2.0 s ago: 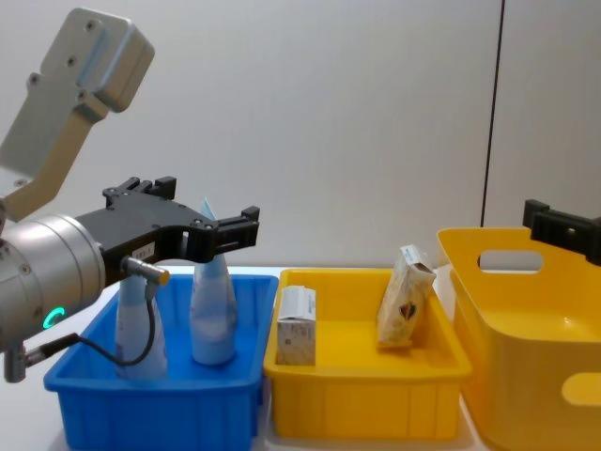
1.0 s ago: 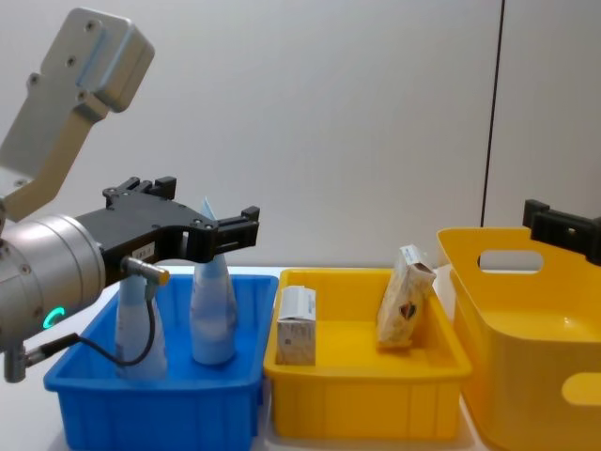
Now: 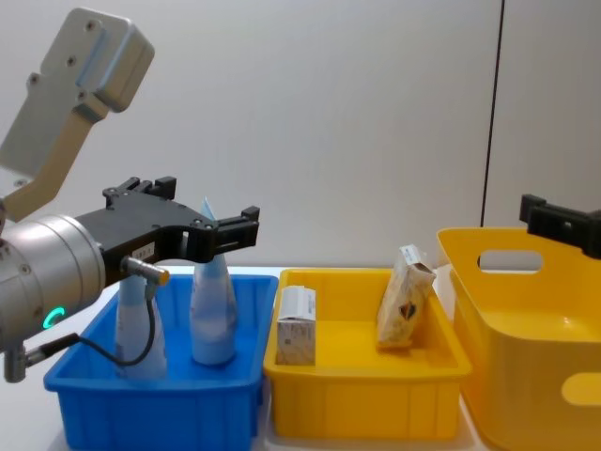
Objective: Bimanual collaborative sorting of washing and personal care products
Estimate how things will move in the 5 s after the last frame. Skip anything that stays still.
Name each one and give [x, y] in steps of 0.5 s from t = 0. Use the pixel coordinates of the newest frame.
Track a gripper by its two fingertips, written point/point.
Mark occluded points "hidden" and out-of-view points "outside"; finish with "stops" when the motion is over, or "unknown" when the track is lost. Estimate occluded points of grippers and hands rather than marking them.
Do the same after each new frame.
right gripper: [524, 209]/[599, 189] [464, 179]/[545, 176] [368, 212]/[426, 204] [294, 272]/[337, 256] [272, 317]/[319, 295] [262, 328]/[324, 303] [268, 327]/[342, 298] [268, 324]/[349, 297] [264, 335]/[347, 318] [262, 337]/[347, 326] [258, 323]/[339, 311]

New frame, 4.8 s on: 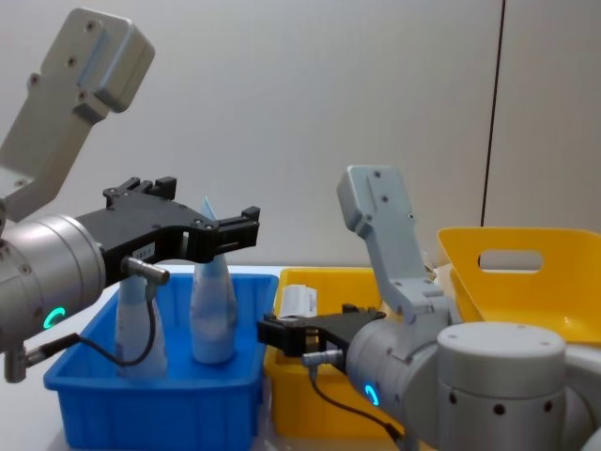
small white carton: [297, 329] [297, 329] [299, 339] [301, 346] [302, 348] [304, 350] [305, 349] [305, 348] [305, 348] [305, 345] [306, 341]
right gripper: [261, 329]/[346, 317] [254, 314]/[330, 303] [271, 307]/[313, 302] [282, 303]/[301, 302] [284, 303]/[298, 302] [288, 298]/[300, 297] [292, 290]/[303, 289] [288, 280]/[306, 279] [270, 278]/[320, 273] [255, 295]/[330, 288] [249, 313]/[332, 305]

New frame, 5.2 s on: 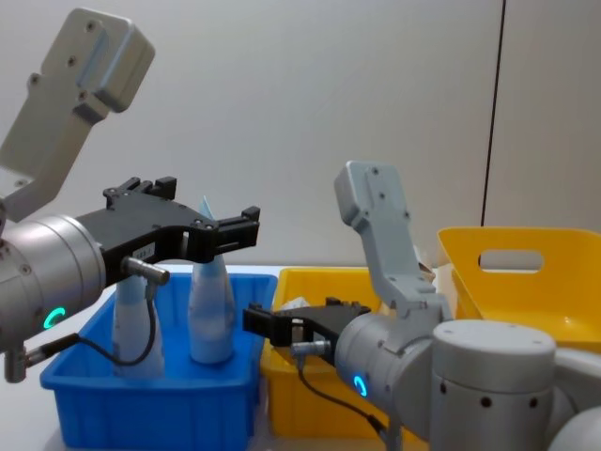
small white carton: [306, 339] [307, 339] [308, 338] [310, 339] [311, 341] [322, 336] [348, 325] [378, 308] [394, 251] [416, 148] [485, 109]
right gripper: [248, 318]/[331, 310] [254, 325]/[331, 317] [260, 332]/[332, 324] [275, 328]/[319, 323] [285, 327]/[312, 323] [297, 322]/[320, 318] [323, 307]/[345, 303] [350, 288]/[372, 283] [368, 226]/[389, 223] [399, 120]/[420, 116] [470, 73]/[490, 71]

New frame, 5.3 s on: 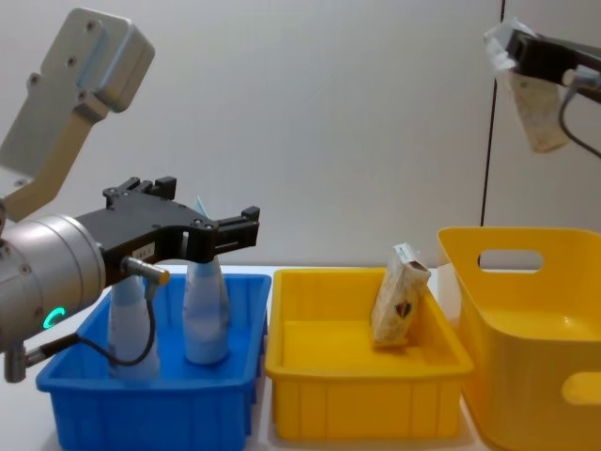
small white carton: [527, 86] [566, 147] [576, 202] [583, 305] [590, 387] stops
left gripper: [168, 189]/[252, 224] [168, 189]/[252, 224] [168, 189]/[252, 224] [168, 189]/[252, 224] [170, 181]/[254, 215] [175, 135]/[259, 170] [154, 120]/[237, 149] [134, 115]/[216, 139] [118, 148]/[200, 172] [102, 180]/[184, 206] [92, 211]/[174, 236]
right gripper: [513, 45]/[532, 43] [549, 105]/[569, 102] [555, 159]/[575, 155] [538, 166]/[589, 165] [524, 172]/[599, 173] stops

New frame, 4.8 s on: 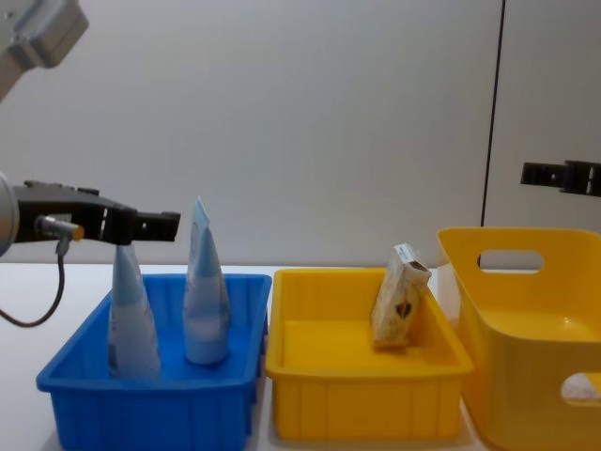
blue and white tube: [131, 312] [131, 312] [132, 312] [136, 310] [138, 309] [137, 310] [134, 312] [133, 312] [134, 312] [141, 310] [150, 309]
left gripper: [92, 200]/[174, 225] [94, 223]/[176, 249] [110, 227]/[189, 259] [125, 223]/[201, 264] [130, 223]/[203, 268] [126, 224]/[200, 268] [105, 231]/[186, 266] [100, 244]/[182, 275] [111, 254]/[189, 285] [126, 264]/[181, 286] [142, 273]/[169, 286]

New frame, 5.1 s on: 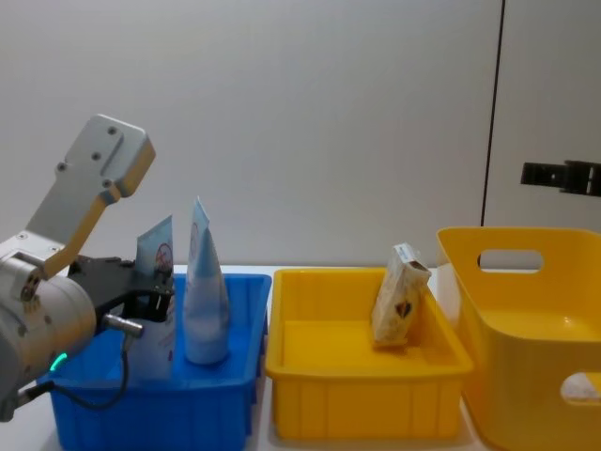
blue and white tube: [151, 308] [151, 308] [151, 308] [150, 308] [150, 307] [147, 297] [118, 269] [60, 226] [69, 145] [88, 76] [108, 51]
blue plastic bin: [158, 362] [158, 362] [158, 362] [158, 362] [158, 362] [158, 362] [147, 362] [120, 363] stops
blue and white tube: [206, 289] [206, 289] [206, 289] [206, 289] [206, 289] [206, 289] [196, 290] [172, 292] stops
left gripper: [146, 274]/[166, 286] [146, 275]/[166, 285] [146, 275]/[166, 285] [146, 275]/[166, 285] [146, 274]/[167, 284] [145, 263]/[165, 272] [117, 230]/[138, 238] [55, 184]/[75, 192] [51, 98]/[69, 103] [61, 23]/[79, 26] [85, 0]/[103, 0]
right gripper: [524, 174]/[599, 175] [524, 174]/[599, 175] [524, 174]/[599, 175] [524, 174]/[599, 175] [524, 174]/[599, 175] [524, 174]/[599, 175] [524, 174]/[599, 175] [524, 174]/[599, 175] [511, 157]/[589, 160] [489, 137]/[566, 141] [451, 124]/[519, 125]

